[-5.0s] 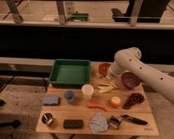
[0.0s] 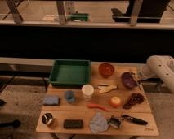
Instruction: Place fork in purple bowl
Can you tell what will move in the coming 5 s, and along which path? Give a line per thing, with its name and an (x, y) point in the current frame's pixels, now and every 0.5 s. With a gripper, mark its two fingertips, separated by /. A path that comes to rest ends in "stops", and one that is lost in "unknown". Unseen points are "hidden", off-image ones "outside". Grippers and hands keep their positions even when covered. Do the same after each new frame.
robot's right gripper: (134, 78)/(137, 76) (135, 78)/(137, 77) (136, 78)/(138, 77) (136, 78)/(138, 77) (136, 78)/(139, 77) (136, 78)/(138, 77) (136, 78)/(138, 77) (137, 78)/(138, 78) (134, 78)/(141, 76) (130, 79)/(144, 73) (130, 79)/(144, 72)

